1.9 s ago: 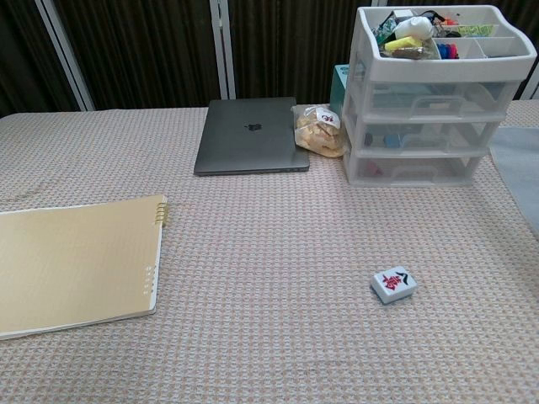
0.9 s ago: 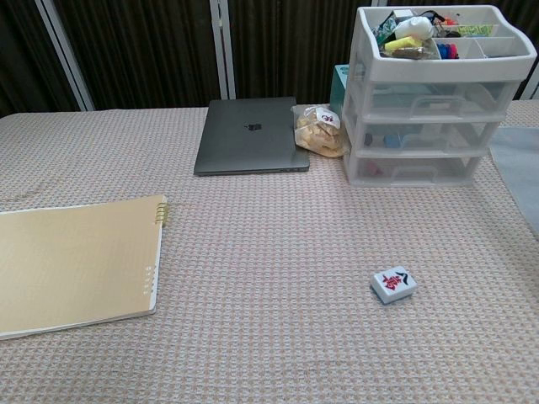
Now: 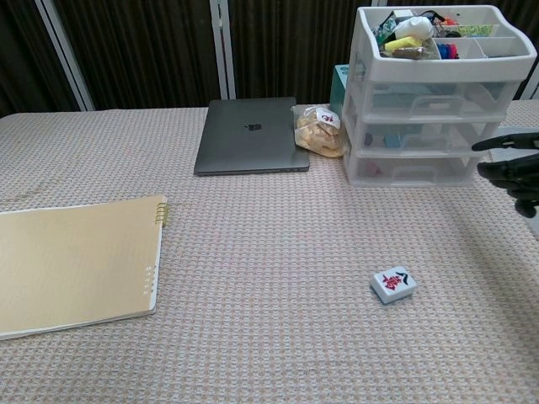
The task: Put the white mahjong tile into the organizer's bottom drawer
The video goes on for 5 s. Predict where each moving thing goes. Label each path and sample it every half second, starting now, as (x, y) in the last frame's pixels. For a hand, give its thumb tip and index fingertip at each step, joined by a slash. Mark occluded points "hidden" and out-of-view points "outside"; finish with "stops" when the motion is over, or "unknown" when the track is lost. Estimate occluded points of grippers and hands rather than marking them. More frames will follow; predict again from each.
clear bottom drawer: (412, 167) (412, 167) (412, 167) (412, 167) (412, 167) (407, 167) (404, 171) (406, 179) (409, 185) stops
five-fingered robot hand: (472, 148)/(478, 167) (411, 175)/(411, 179) (392, 180)/(390, 187) (396, 176)/(392, 183) (398, 172)/(393, 179) (393, 170)/(389, 175) (389, 176)/(383, 182) (390, 188)/(384, 196) (393, 197)/(392, 204) (423, 200)/(423, 191) (457, 235)/(449, 188)

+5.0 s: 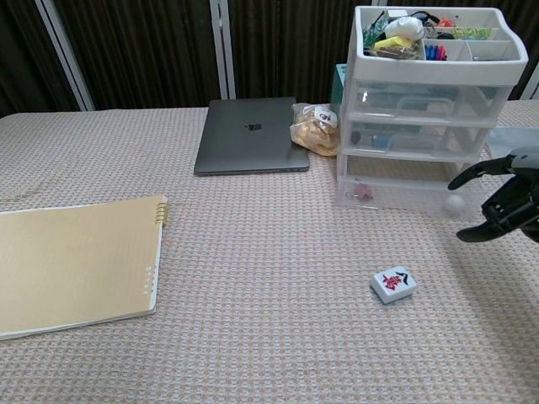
white mahjong tile: (393, 284) (393, 284) (393, 284) (393, 284) (397, 247) (431, 174) (449, 177) (415, 185) stops
five-fingered robot hand: (457, 235)/(449, 188) (423, 307)/(400, 253) (408, 306)/(389, 255) (401, 296)/(394, 267) (402, 258)/(399, 231) (434, 181)/(435, 157) (462, 170)/(462, 146) (468, 187)/(458, 153) (458, 212)/(420, 163) (445, 233)/(387, 199) (444, 238)/(387, 207)

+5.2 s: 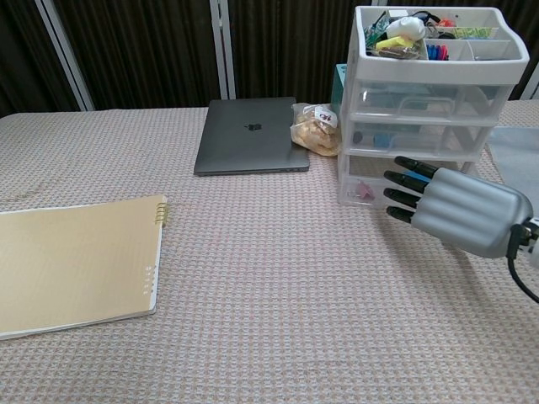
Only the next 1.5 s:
white mahjong tile: (416, 181) (412, 169) stops
clear bottom drawer: (409, 183) (406, 173) stops
five-fingered robot hand: (443, 240)/(387, 210) (472, 227)/(419, 196) (483, 225)/(432, 189) (490, 215)/(437, 173)

